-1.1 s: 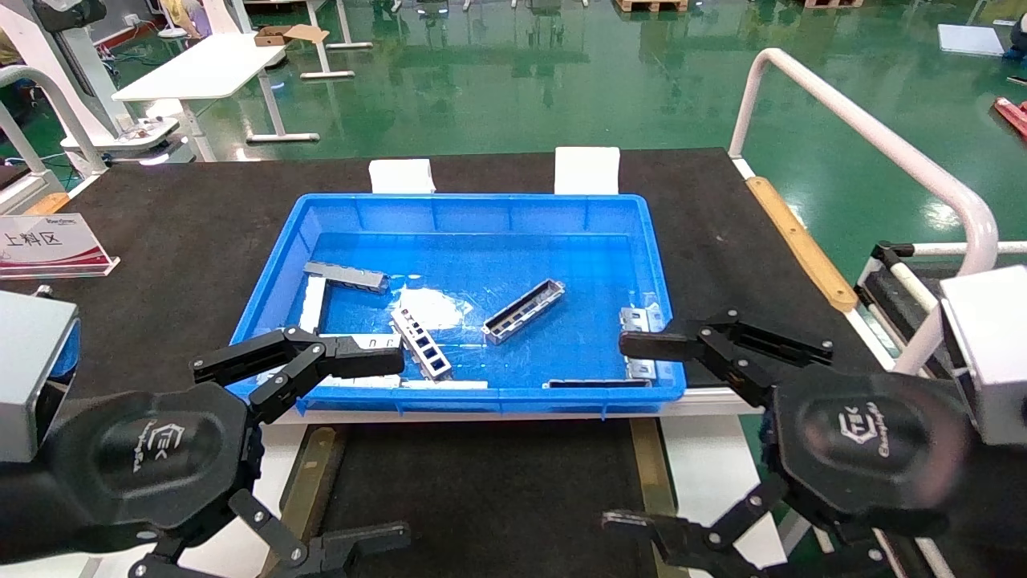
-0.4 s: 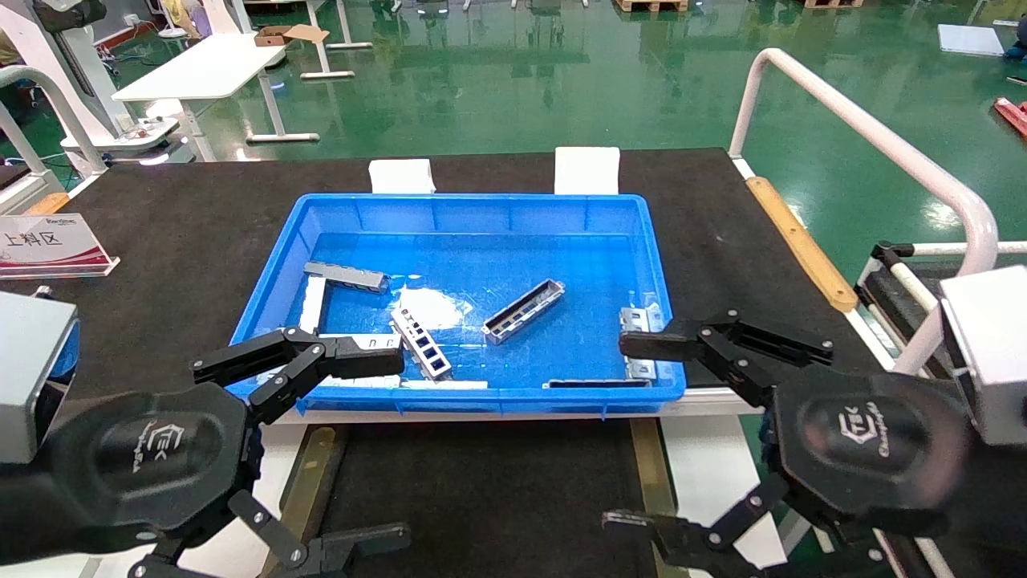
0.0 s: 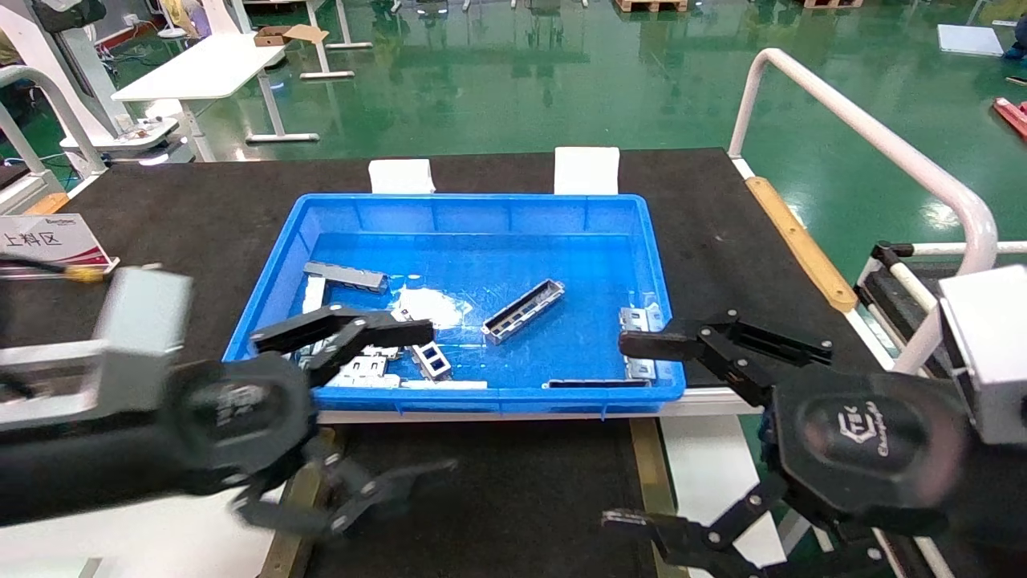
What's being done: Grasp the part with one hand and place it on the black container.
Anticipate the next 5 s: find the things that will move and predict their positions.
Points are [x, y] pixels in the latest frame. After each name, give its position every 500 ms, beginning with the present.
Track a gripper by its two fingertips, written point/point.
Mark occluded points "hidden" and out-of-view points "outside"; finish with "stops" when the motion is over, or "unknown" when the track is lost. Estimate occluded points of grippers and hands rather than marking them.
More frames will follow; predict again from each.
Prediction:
slotted metal channel part: [523, 310] [523, 310] [523, 310] [523, 310] [523, 310] [523, 310] [528, 292] [550, 273] [562, 360] [527, 511] [494, 546]
robot's left gripper: [411, 452]/[401, 337] [507, 363]/[478, 293] [544, 306]/[508, 258] [534, 309]/[495, 269] [525, 325]/[488, 289] [519, 331]/[491, 303] [517, 312]/[503, 299] [541, 268]/[531, 257] [525, 358]/[519, 340] [493, 525]/[487, 505] [475, 559]/[464, 547]
robot's right gripper: [627, 497]/[634, 360] [627, 497]/[634, 360] [627, 497]/[634, 360] [627, 497]/[634, 360] [624, 492]/[632, 363] [612, 470]/[619, 376] [603, 440]/[607, 400] [603, 423]/[603, 415] stops

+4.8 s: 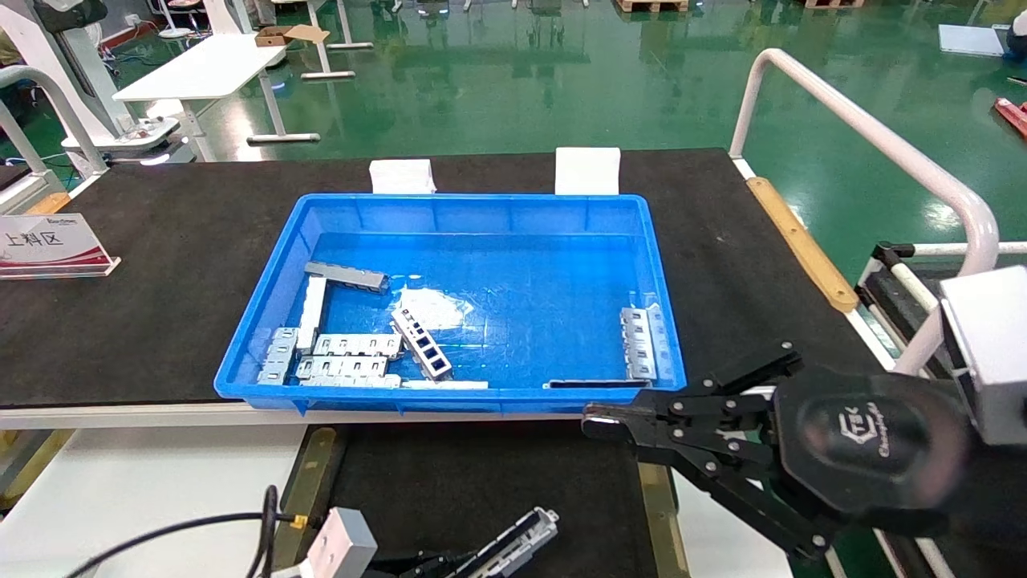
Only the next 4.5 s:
slotted metal channel part: [499, 556] [486, 531] [473, 507] [464, 490] [472, 497] [478, 503] stops
robot's left gripper: [480, 565]/[470, 549] [471, 532]/[459, 526] [453, 500]/[441, 500] [463, 503]/[450, 505] [472, 513]/[459, 516] [479, 510]/[458, 513] [496, 513]/[458, 505] [504, 544]/[461, 502] [485, 564]/[451, 491] [465, 535]/[438, 451]
robot's right gripper: [603, 422]/[603, 416] [603, 422]/[603, 416] [603, 422]/[603, 416] [603, 422]/[603, 416] [603, 423]/[603, 415] [603, 434]/[606, 405] [610, 466]/[617, 380] [623, 491]/[631, 364] stops

